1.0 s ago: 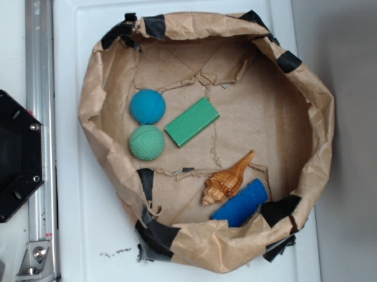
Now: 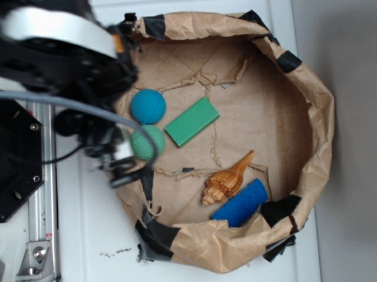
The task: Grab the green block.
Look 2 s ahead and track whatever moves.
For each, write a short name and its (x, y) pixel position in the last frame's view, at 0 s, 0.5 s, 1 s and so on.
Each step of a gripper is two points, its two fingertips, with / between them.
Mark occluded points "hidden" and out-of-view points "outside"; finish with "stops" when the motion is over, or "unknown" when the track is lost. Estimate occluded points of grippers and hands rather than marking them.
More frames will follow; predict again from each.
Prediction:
green block: (192, 122) (192, 122) (196, 122) (200, 120) (200, 117)
black robot gripper: (97, 82)/(107, 135) (163, 91)/(171, 139) (196, 106)/(201, 141) (197, 108)/(201, 133) (199, 104)/(202, 130)

